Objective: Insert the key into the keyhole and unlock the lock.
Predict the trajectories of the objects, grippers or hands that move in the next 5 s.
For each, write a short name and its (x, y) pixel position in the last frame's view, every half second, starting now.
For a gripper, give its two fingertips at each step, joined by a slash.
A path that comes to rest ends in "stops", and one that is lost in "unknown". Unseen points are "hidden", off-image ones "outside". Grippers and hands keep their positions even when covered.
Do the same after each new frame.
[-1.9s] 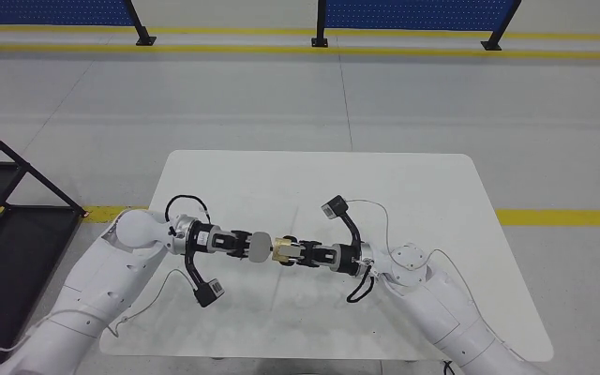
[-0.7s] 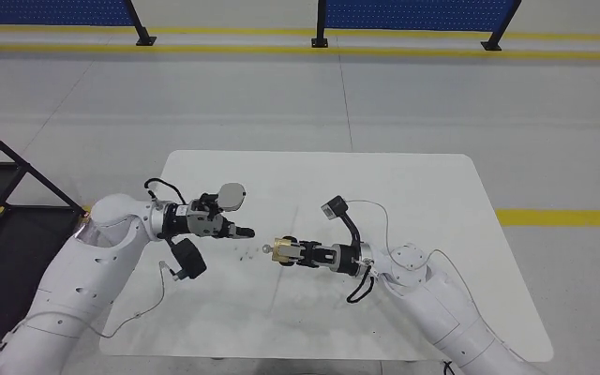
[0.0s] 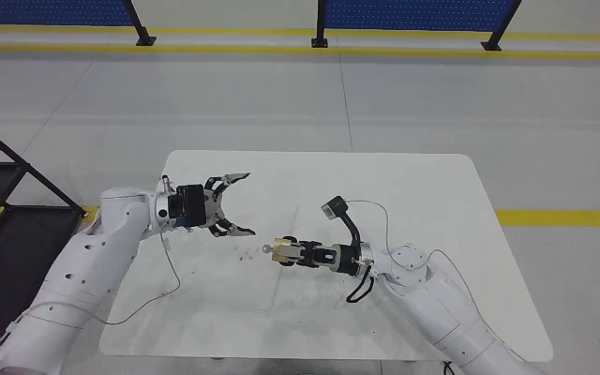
robot's left gripper: (248, 170)/(253, 239) (256, 183)/(261, 246) (254, 186)/(257, 233) (258, 216)/(255, 242) (260, 222)/(258, 248) (262, 234)/(257, 257) (264, 242)/(261, 256) (267, 246)/(266, 254) (269, 250)/(269, 251) stops

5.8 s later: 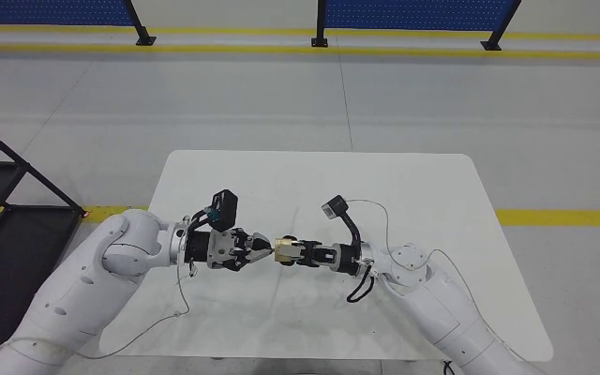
brass padlock: (286, 250) (286, 250) (287, 250) (287, 250) (288, 250) (288, 250) (287, 250) (287, 250) (286, 250) (285, 250) (299, 247)
silver key: (271, 250) (271, 252) (272, 252) (272, 252) (273, 252) (273, 252) (272, 252) (272, 253) (271, 253) (270, 253) (289, 247)
robot's left gripper: (273, 253)/(273, 253) (274, 253)/(274, 254) (272, 254)/(272, 255) (275, 254)/(275, 254) (276, 254)/(276, 255) (276, 254)/(276, 255) (274, 254)/(274, 254) (271, 240)/(275, 263) (212, 195)/(228, 265) (206, 195)/(222, 262) (206, 195)/(222, 262)
robot's right gripper: (277, 250)/(277, 250) (277, 250)/(277, 250) (277, 250)/(277, 250) (277, 250)/(277, 250) (277, 250)/(277, 250) (277, 250)/(277, 250) (277, 250)/(277, 250) (277, 250)/(277, 250) (277, 250)/(277, 250) (275, 250)/(275, 250) (291, 246)/(291, 246)

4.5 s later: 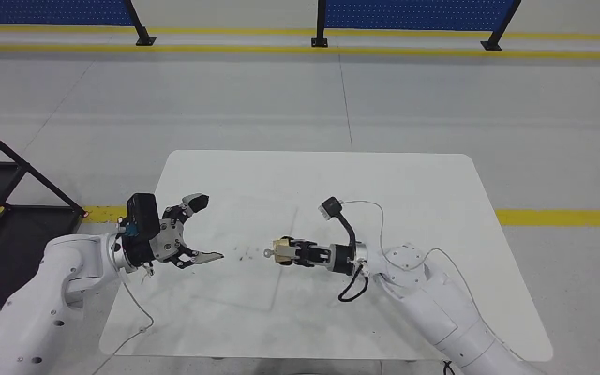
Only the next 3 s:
brass padlock: (285, 250) (299, 247) (302, 248) (306, 251) stops
silver key: (270, 253) (289, 247) (292, 249) (295, 251) stops
robot's right gripper: (275, 250)/(275, 250) (291, 246)/(291, 246) (294, 248)/(294, 248) (301, 251)/(302, 251) (304, 251)/(304, 251) (289, 243)/(325, 253) (287, 238)/(332, 237)

